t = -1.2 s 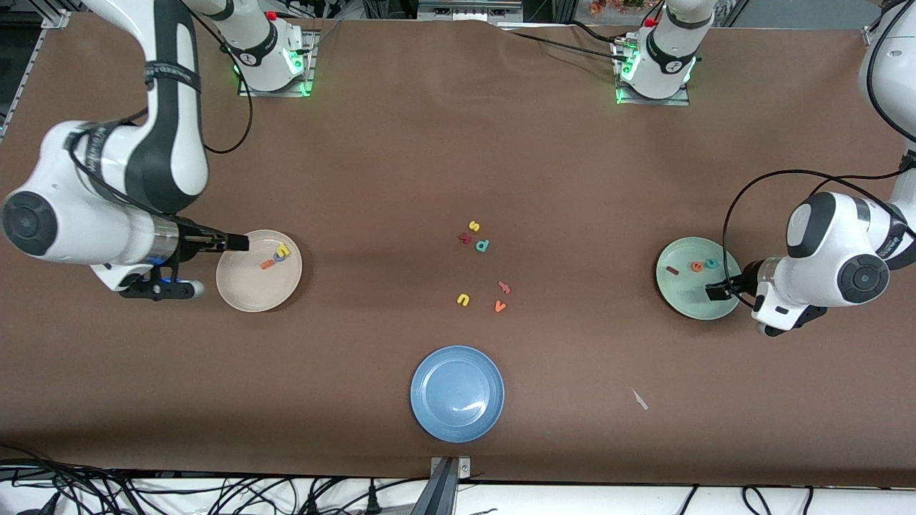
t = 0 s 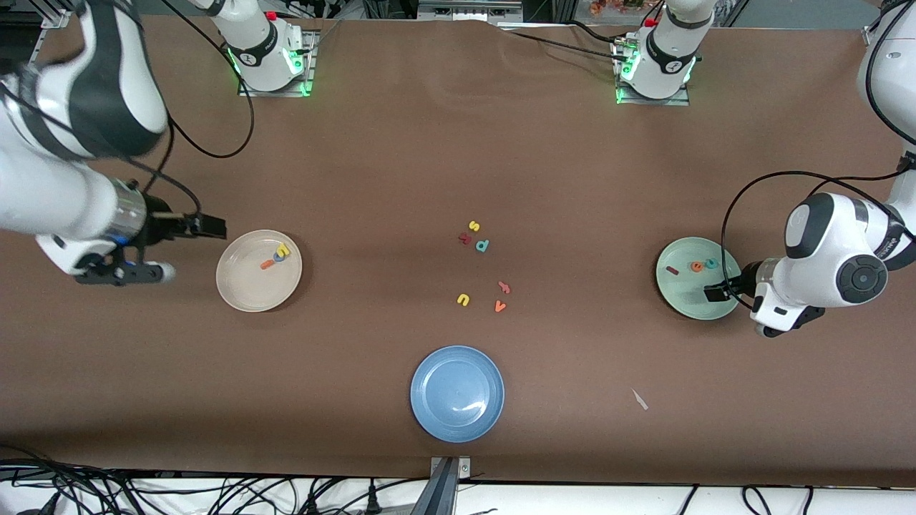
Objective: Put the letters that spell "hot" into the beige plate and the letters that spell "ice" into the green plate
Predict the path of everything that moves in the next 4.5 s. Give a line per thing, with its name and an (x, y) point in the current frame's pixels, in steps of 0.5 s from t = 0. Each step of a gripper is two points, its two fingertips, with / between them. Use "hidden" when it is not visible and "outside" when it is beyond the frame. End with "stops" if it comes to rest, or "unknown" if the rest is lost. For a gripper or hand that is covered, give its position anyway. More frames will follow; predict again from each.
robot's left gripper: (709, 289)/(744, 273) (708, 289)/(743, 273) (708, 289)/(743, 273) (708, 289)/(743, 273) (721, 292)/(759, 282) (763, 257)/(810, 259) (810, 221)/(865, 225) (796, 217)/(851, 224) (783, 208)/(839, 214) (779, 216)/(835, 222)
robot's right gripper: (175, 234)/(222, 234) (121, 161)/(176, 160) (118, 156)/(172, 157) (111, 166)/(165, 168) (114, 171)/(168, 172) (117, 172)/(170, 173) (109, 181)/(163, 182) (100, 176)/(156, 178) stops

